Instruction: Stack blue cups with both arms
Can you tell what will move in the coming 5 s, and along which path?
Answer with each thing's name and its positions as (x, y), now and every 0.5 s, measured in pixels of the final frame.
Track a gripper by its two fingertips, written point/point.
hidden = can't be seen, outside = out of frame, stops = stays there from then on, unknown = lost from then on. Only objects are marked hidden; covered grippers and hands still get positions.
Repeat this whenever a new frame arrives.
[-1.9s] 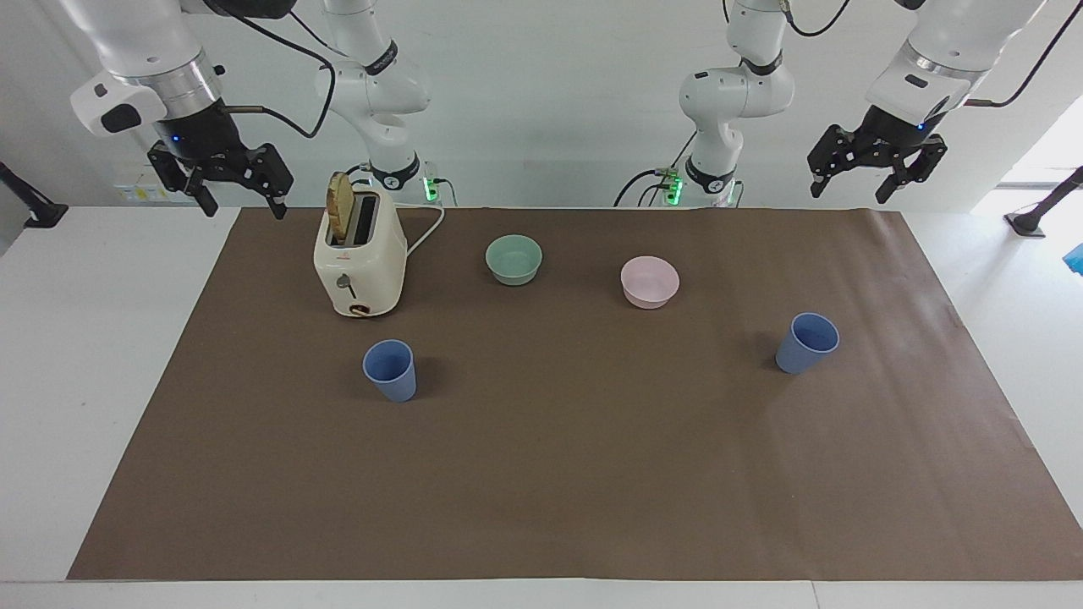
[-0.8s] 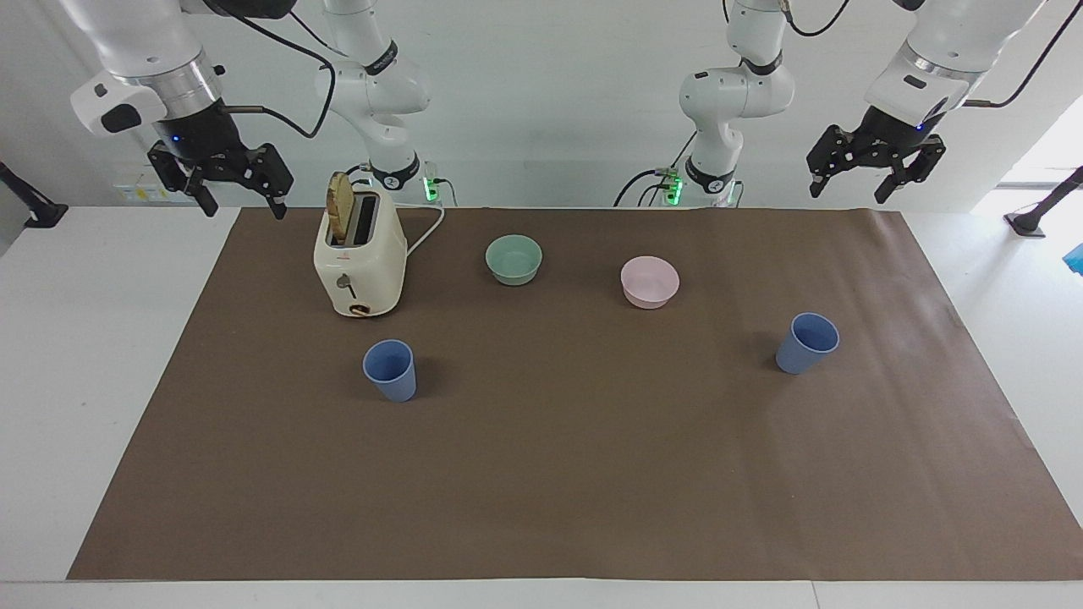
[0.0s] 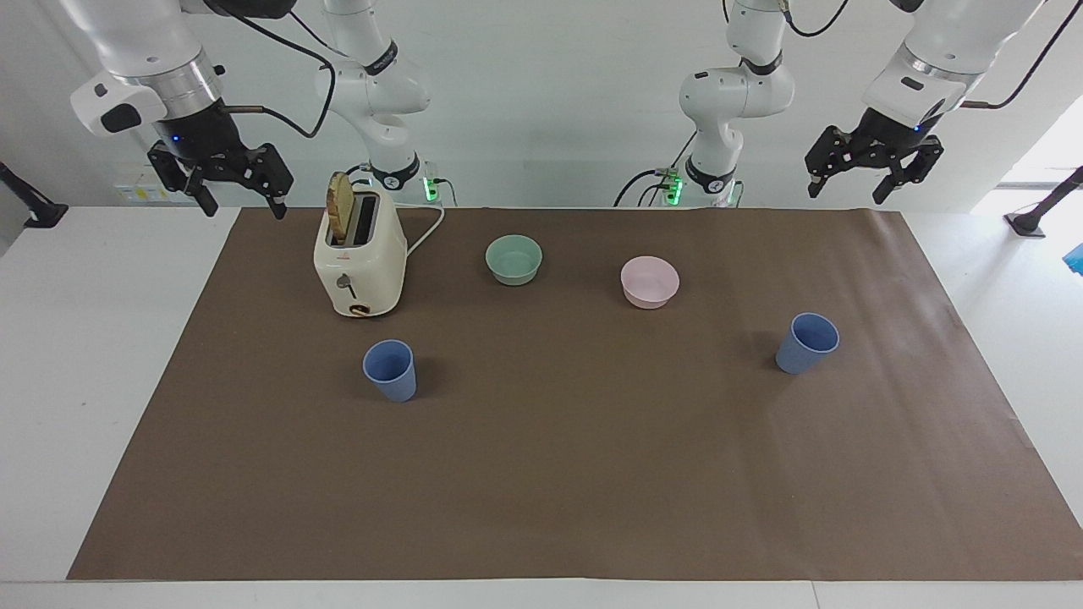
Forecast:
robot's left gripper: (816, 193)/(876, 198) (815, 194)/(876, 199) (815, 193)/(875, 198) (815, 192)/(875, 197) (814, 192)/(875, 197) (814, 193)/(875, 197) (819, 194)/(879, 197) (826, 257)/(881, 257) (840, 312)/(887, 306) (820, 337)/(862, 329) (828, 341)/(836, 340)

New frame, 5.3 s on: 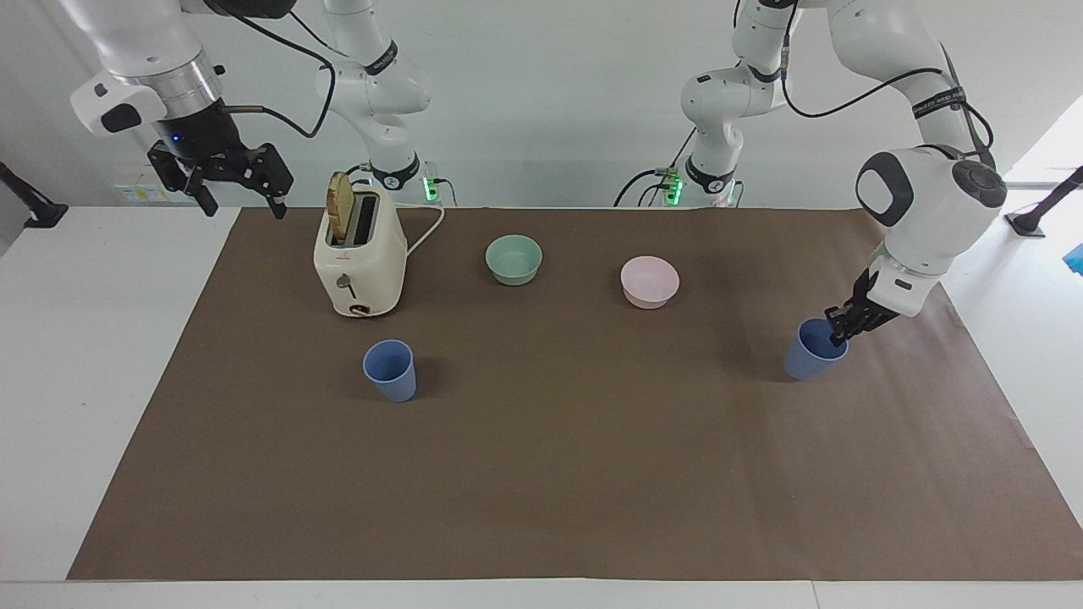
blue cup: (816, 348) (762, 337) (676, 326) (622, 351) (597, 360) (583, 360) stops
robot's left gripper: (839, 343)/(841, 343) (816, 327)/(818, 326) (697, 314)/(700, 314) (639, 349)/(641, 348) (616, 356)/(618, 356) (601, 359)/(603, 358) (596, 362)/(616, 359) (632, 349)/(681, 343) (714, 306)/(769, 306) (767, 260)/(825, 262) (791, 215)/(851, 218)
robot's right gripper: (215, 212)/(279, 215) (215, 212)/(279, 215) (238, 233)/(302, 233) (287, 294)/(344, 293) (300, 329)/(355, 327) (303, 334)/(357, 332) (324, 353)/(376, 350) (331, 367)/(382, 363) (343, 372)/(382, 370) (366, 373)/(369, 373) (382, 370)/(385, 370)

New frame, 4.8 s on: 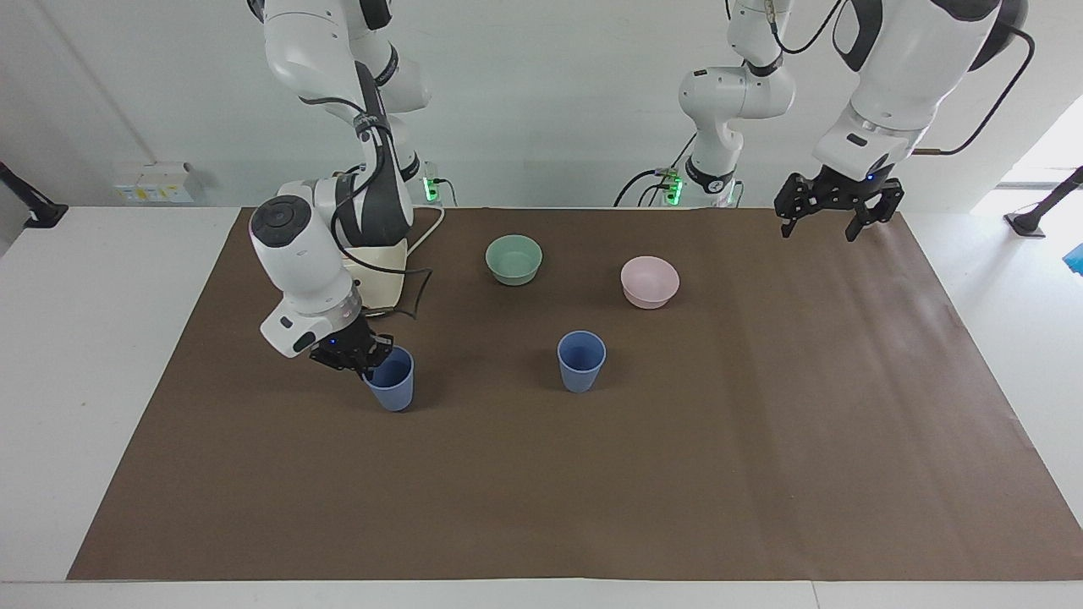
blue cup: (389, 377) (437, 356) (510, 327) (558, 314) (573, 320) (582, 322) (582, 326) (582, 334) (584, 345) (583, 352) (582, 355)
robot's left gripper: (789, 232)/(848, 235) (800, 207)/(860, 211) (817, 207)/(877, 211) stops
robot's right gripper: (366, 376)/(369, 376) (410, 353)/(413, 353) (486, 323)/(489, 323) (536, 302)/(539, 301) (548, 320)/(551, 320) (557, 319)/(560, 319) (556, 323)/(559, 323) (557, 329)/(560, 329) (559, 341)/(562, 341) (549, 342)/(569, 341) (530, 345)/(562, 343)

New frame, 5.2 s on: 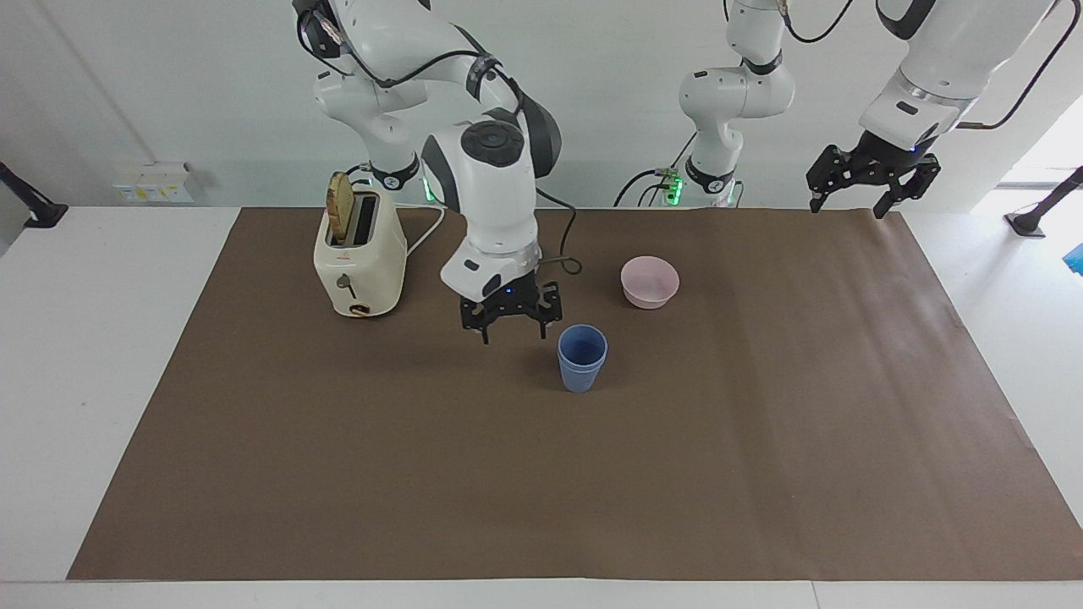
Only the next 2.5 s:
robot's right gripper: (490, 341)/(539, 337) (371, 309)/(432, 307) (282, 280)/(347, 279) (267, 237)/(333, 238) (245, 206)/(311, 211) (251, 208)/(316, 211)

